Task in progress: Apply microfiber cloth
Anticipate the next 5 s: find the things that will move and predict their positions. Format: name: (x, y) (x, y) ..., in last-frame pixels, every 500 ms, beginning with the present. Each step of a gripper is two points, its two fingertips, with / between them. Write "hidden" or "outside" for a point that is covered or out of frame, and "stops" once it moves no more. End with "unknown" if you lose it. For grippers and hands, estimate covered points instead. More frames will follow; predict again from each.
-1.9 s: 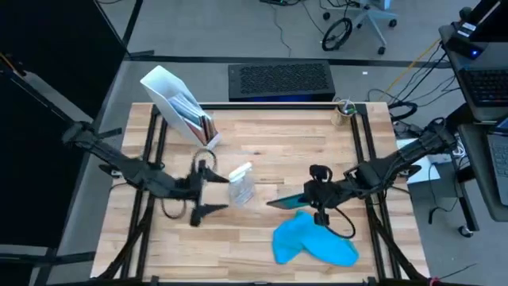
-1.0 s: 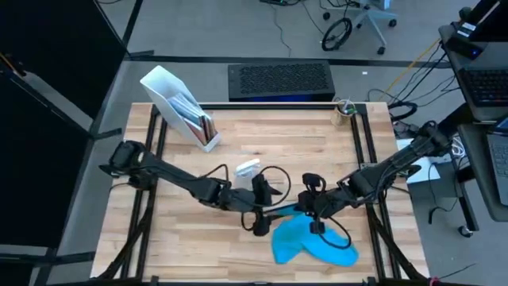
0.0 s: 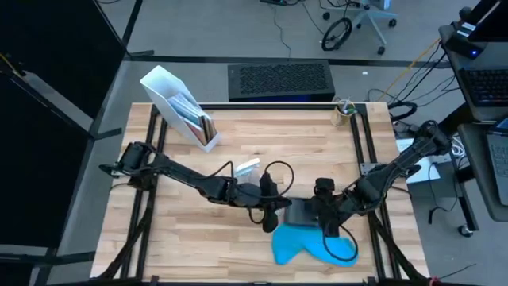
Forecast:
phone with teal case: (308, 213) (310, 213) (310, 213) (309, 219) (308, 222) (308, 223) (307, 224) (308, 224) (310, 225) (322, 232) (329, 231)
blue microfiber cloth: (314, 241) (314, 241) (314, 241) (309, 246) (315, 215) (309, 217) (304, 220) (302, 221) (304, 222) (316, 226) (328, 223)
left gripper: (291, 206)/(291, 202) (291, 206)/(291, 202) (291, 207)/(291, 203) (291, 208)/(291, 205) (289, 214)/(290, 211) (294, 225)/(294, 221) (298, 235)/(299, 231) stops
right gripper: (306, 208)/(306, 203) (299, 225)/(297, 214) (301, 237)/(297, 222) (292, 230)/(291, 226) (314, 210)/(314, 206) (307, 212)/(307, 208) (300, 214)/(300, 210) (298, 217)/(298, 213) (300, 221)/(300, 217) (313, 223)/(314, 219) (323, 221)/(324, 218)

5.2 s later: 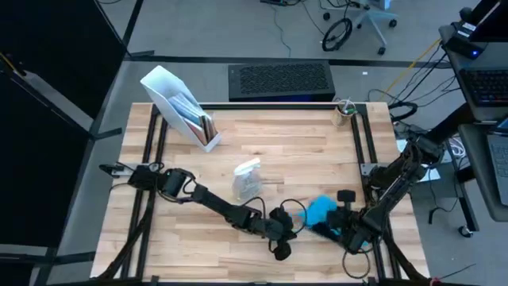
phone with teal case: (331, 229) (334, 225) (331, 226) (325, 248) (316, 243) (316, 242) (317, 239) stops
blue microfiber cloth: (333, 219) (337, 200) (337, 203) (325, 222) (331, 218) (329, 224) (327, 227) (313, 224) stops
left gripper: (297, 237)/(298, 234) (303, 239)/(304, 236) (311, 238)/(312, 234) (308, 236)/(309, 233) (296, 260)/(298, 257) (299, 239)/(300, 236) (310, 236)/(310, 232) (321, 249)/(323, 245) (317, 248)/(319, 244) stops
right gripper: (326, 219)/(327, 215) (335, 203)/(337, 199) (330, 209)/(332, 205) (323, 214)/(325, 211) (330, 207)/(332, 203) (327, 217)/(328, 213) (324, 219)/(326, 215) (314, 218)/(315, 214) (309, 220)/(309, 216) stops

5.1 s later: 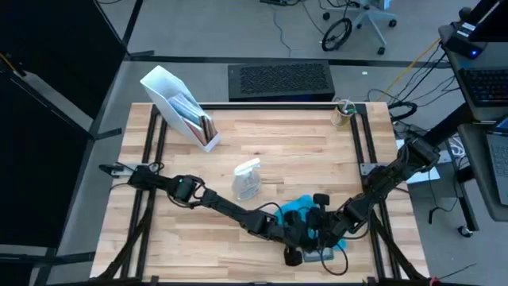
phone with teal case: (316, 235) (315, 237) (314, 238) (315, 234) (305, 234) (304, 234) (303, 234) (307, 235) (308, 237) stops
blue microfiber cloth: (310, 222) (308, 220) (306, 218) (314, 203) (340, 199) stops
left gripper: (314, 245)/(316, 241) (314, 247)/(315, 243) (313, 249)/(314, 245) (313, 242)/(314, 238) (302, 240)/(304, 236) (296, 239)/(297, 235) (291, 237)/(292, 233) (294, 235)/(295, 231) (297, 237)/(297, 233) (298, 239)/(299, 234) (295, 246)/(297, 238)
right gripper: (306, 218)/(307, 214) (306, 220)/(307, 216) (306, 222)/(306, 218) (313, 209)/(314, 205) (333, 195)/(335, 190) (329, 218)/(334, 206) (320, 233)/(326, 220) (310, 245)/(317, 228) (314, 246)/(317, 228) (318, 248)/(318, 231) (315, 242)/(315, 230)

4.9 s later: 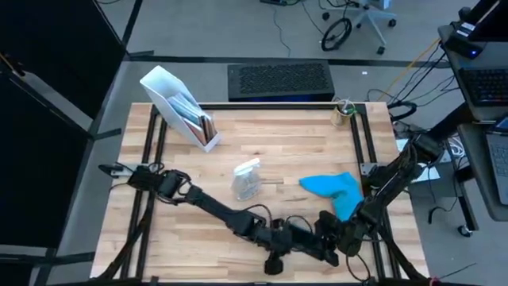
phone with teal case: (310, 243) (308, 231) (306, 218) (303, 219) (299, 217) (301, 221) (302, 222) (304, 222) (302, 222) stops
left gripper: (295, 247)/(298, 239) (294, 241)/(294, 231) (294, 235)/(290, 223) (292, 232)/(292, 216) (288, 228)/(288, 214) (289, 227)/(289, 220) (289, 228)/(289, 221) (289, 228)/(289, 222) (287, 229)/(287, 221) (285, 230)/(285, 221) (283, 230)/(283, 221)
right gripper: (316, 245)/(316, 232) (310, 234)/(310, 224) (304, 222)/(304, 215) (302, 222)/(302, 215) (302, 221)/(302, 214) (306, 225)/(306, 215) (315, 228)/(315, 216) (324, 232)/(324, 218) (320, 227)/(319, 211) (317, 222)/(314, 205) (314, 218)/(309, 199)

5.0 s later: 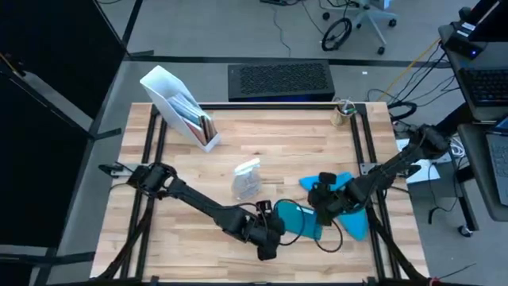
phone with teal case: (299, 220) (300, 220) (300, 220) (300, 220) (299, 219) (298, 218) (302, 215) (303, 213) (303, 213) (303, 209) (298, 181)
left gripper: (283, 230)/(283, 221) (287, 230)/(286, 220) (291, 229)/(290, 218) (292, 232)/(290, 219) (291, 233)/(289, 220) (291, 234)/(289, 221) (292, 233)/(290, 219) (294, 232)/(291, 218) (295, 231)/(292, 217) (296, 229)/(291, 216) (285, 218)/(284, 201)
right gripper: (314, 218)/(309, 199) (312, 217)/(307, 201) (310, 216)/(305, 203) (310, 216)/(305, 203) (309, 217)/(306, 205) (307, 218)/(306, 206) (316, 217)/(312, 204) (319, 216)/(312, 202) (310, 215)/(310, 204) (309, 216)/(309, 204) (304, 189)/(307, 181)

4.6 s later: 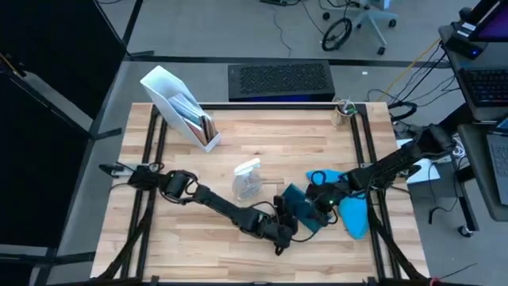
phone with teal case: (302, 208) (297, 175) (291, 160) (288, 161) (286, 163) (285, 164) (289, 159) (289, 160) (289, 158) stops
clear spray bottle: (247, 180) (247, 180) (247, 180) (250, 181) (254, 182) (258, 183) stops
left gripper: (296, 229)/(291, 215) (282, 216)/(283, 198) (240, 192)/(239, 177) (224, 185)/(220, 173) (238, 193)/(234, 181) (249, 199)/(245, 186) (250, 197)/(246, 180) (253, 198)/(249, 176) (254, 197)/(250, 172) (255, 194)/(250, 169) (256, 192)/(251, 167)
right gripper: (309, 216)/(309, 204) (303, 183)/(307, 175) (297, 168)/(302, 161) (293, 168)/(298, 162) (291, 170)/(297, 164) (291, 171)/(296, 165) (294, 166)/(300, 160) stops

